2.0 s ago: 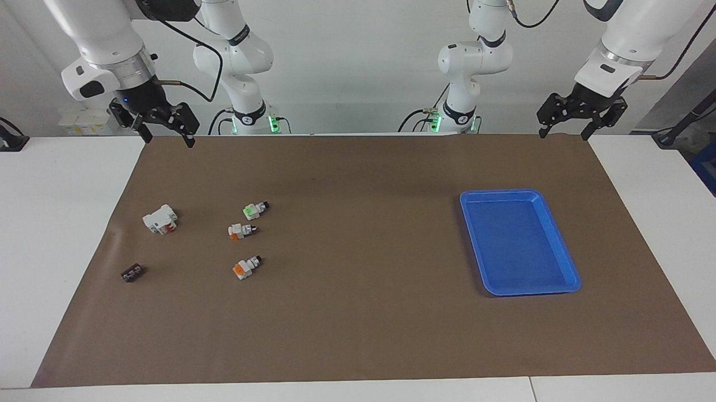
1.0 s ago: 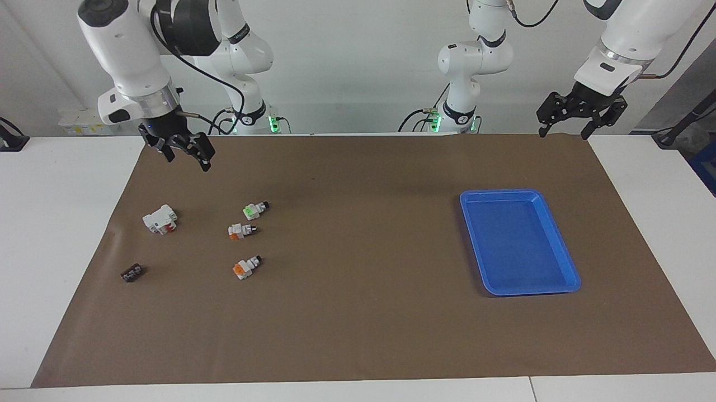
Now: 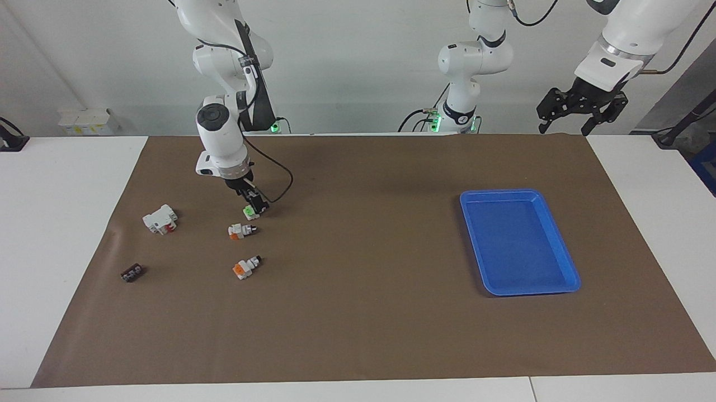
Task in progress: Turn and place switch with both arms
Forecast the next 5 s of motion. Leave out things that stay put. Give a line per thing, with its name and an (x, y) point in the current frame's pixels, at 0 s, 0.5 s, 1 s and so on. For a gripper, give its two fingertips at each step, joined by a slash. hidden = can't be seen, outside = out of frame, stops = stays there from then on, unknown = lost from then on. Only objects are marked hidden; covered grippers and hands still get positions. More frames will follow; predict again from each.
green and white switch with black knob: (255, 210) (255, 210) (255, 210) (269, 203) (312, 174) (377, 144) (402, 141) (407, 140) stops
robot's left gripper: (546, 130)/(586, 131) (543, 129)/(583, 131) (539, 127)/(578, 129) (537, 127)/(576, 129) (535, 128)/(575, 130) (510, 130)/(550, 135) (473, 126)/(503, 130) (452, 128)/(470, 126) (438, 136)/(452, 133) (418, 133)/(429, 130) (420, 138)/(424, 137)
robot's right gripper: (242, 196)/(259, 213) (246, 202)/(260, 219) (249, 207)/(258, 219) (266, 204)/(271, 213) (312, 175)/(316, 186) (376, 145)/(379, 157) (403, 146)/(405, 159) stops

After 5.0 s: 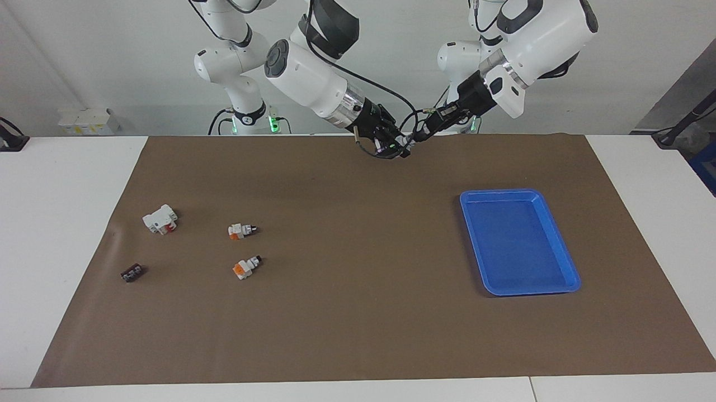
green and white switch with black knob: (408, 140) (408, 140) (408, 140) (408, 140) (408, 140) (408, 140) (410, 137) (413, 136) (414, 138) (420, 148) (439, 161)
robot's left gripper: (420, 138)/(424, 137) (420, 137)/(424, 136) (418, 136)/(422, 135) (417, 135)/(421, 135) (418, 135)/(421, 136) (419, 135)/(422, 138) (422, 133)/(424, 137) (425, 131)/(427, 135) (425, 131)/(427, 135) (434, 135)/(436, 138) (452, 148)/(454, 151)
robot's right gripper: (406, 142)/(408, 155) (406, 143)/(408, 155) (406, 143)/(408, 155) (406, 143)/(409, 155) (407, 143)/(408, 155) (407, 143)/(409, 155) (409, 141)/(411, 154) (411, 139)/(413, 152) (411, 139)/(413, 152) (402, 139)/(406, 158) (360, 144)/(377, 161)

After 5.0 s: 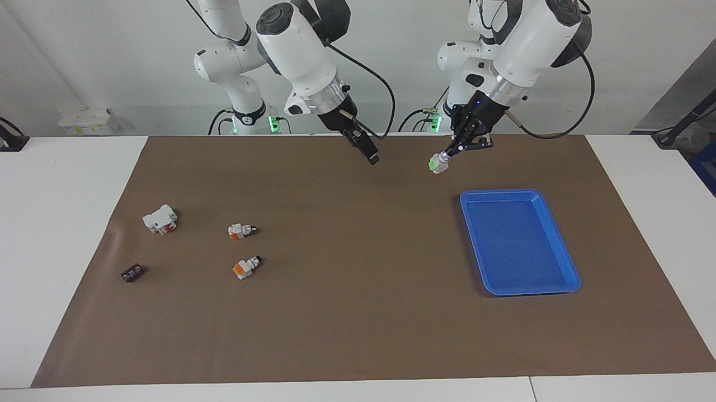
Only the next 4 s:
green and white switch with black knob: (440, 162) (470, 178) (485, 198) (481, 210) (473, 212) stops
robot's left gripper: (453, 149)/(455, 152) (482, 166)/(484, 169) (495, 187)/(497, 190) (492, 201)/(495, 203) (485, 192)/(505, 208) (487, 183)/(518, 195) (518, 161)/(556, 164) (544, 146)/(585, 148) (547, 138)/(586, 137)
robot's right gripper: (357, 145)/(375, 162) (273, 166)/(303, 175) (181, 162)/(218, 167) (163, 148)/(201, 154) (163, 137)/(201, 144) stops

